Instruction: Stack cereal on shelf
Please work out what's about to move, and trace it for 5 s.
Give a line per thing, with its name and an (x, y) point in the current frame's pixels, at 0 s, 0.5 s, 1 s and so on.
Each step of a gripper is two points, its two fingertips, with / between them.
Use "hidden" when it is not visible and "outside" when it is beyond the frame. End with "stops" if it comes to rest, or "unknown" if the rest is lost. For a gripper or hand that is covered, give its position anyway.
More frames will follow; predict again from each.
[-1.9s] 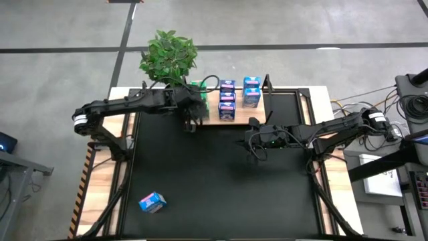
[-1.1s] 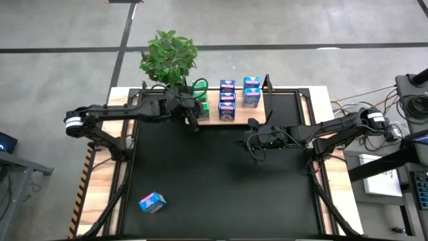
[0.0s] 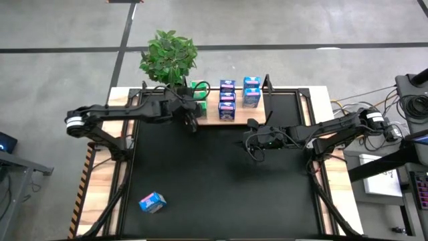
light blue cereal box: (152, 202) (152, 202) (152, 202) (152, 202) (152, 202) (152, 202) (152, 202) (152, 202) (156, 201) (175, 188) (204, 162)
left gripper: (197, 126)/(196, 108) (194, 139)/(194, 121) (186, 164)/(190, 146) (173, 188)/(181, 173) (153, 204)/(163, 190) (140, 209)/(145, 192) (149, 211)/(149, 192) (154, 210)/(150, 193) (158, 204)/(153, 196) (175, 193)/(171, 185) (203, 168)/(200, 159)
right gripper: (233, 144)/(233, 142) (233, 144)/(233, 142) (233, 144)/(233, 142) (233, 144)/(233, 142) (233, 143)/(233, 141) (233, 143)/(233, 141) (233, 143)/(233, 141) (233, 143)/(233, 141) (234, 143)/(234, 141) (236, 144)/(236, 142) (244, 142)/(244, 140)

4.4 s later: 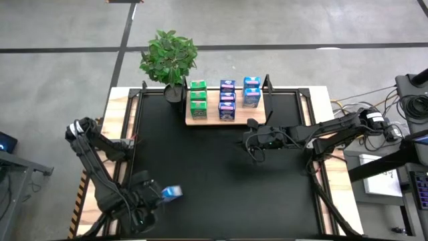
light blue cereal box: (168, 195) (203, 163) (210, 162) (217, 161) (212, 163) stops
left gripper: (169, 199)/(165, 191) (201, 168)/(198, 159) (209, 166)/(207, 157) (216, 164)/(216, 155) (215, 167)/(218, 152) (213, 164)/(216, 149) (202, 159)/(203, 147) (199, 157)/(199, 146) (194, 155)/(194, 144) (191, 153)/(191, 143) (190, 153)/(190, 142)
right gripper: (234, 144)/(234, 142) (243, 143)/(243, 141) (245, 142)/(245, 140) (246, 141)/(246, 139) (247, 141)/(247, 139) (243, 142)/(243, 140) (233, 147)/(233, 143) (222, 157)/(220, 145) (216, 162)/(214, 148) (215, 165)/(213, 150) (215, 167)/(212, 151)

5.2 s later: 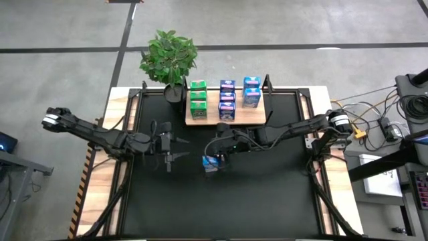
light blue cereal box: (212, 163) (212, 163) (212, 163) (211, 163) (220, 160) (238, 143) (250, 124) (249, 113) (249, 112) (249, 110) (251, 108)
right gripper: (215, 168)/(212, 152) (212, 170)/(209, 153) (212, 167)/(210, 157) (211, 168)/(209, 159) (220, 164)/(218, 155) (238, 147)/(238, 138) (249, 128)/(251, 119) (248, 117)/(251, 108) (247, 116)/(252, 107) (247, 114)/(252, 105) (246, 117)/(252, 104)

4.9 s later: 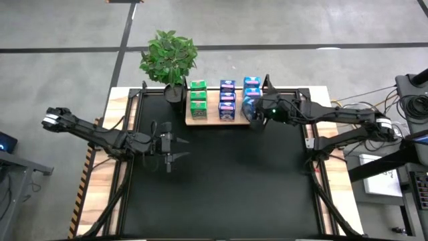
right gripper: (247, 117)/(253, 102) (242, 118)/(244, 112) (238, 120)/(239, 117) (238, 119)/(239, 117) (243, 114)/(244, 111) (244, 114)/(245, 111) (251, 113)/(252, 110) (258, 114)/(259, 111) stops

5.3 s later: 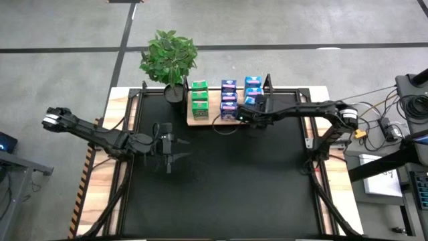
right gripper: (255, 112)/(255, 110) (255, 113)/(255, 111) (257, 113)/(257, 111) (259, 110)/(260, 107) (259, 107)/(261, 104) (259, 108)/(261, 105) (259, 108)/(261, 106) (262, 108)/(263, 105) stops

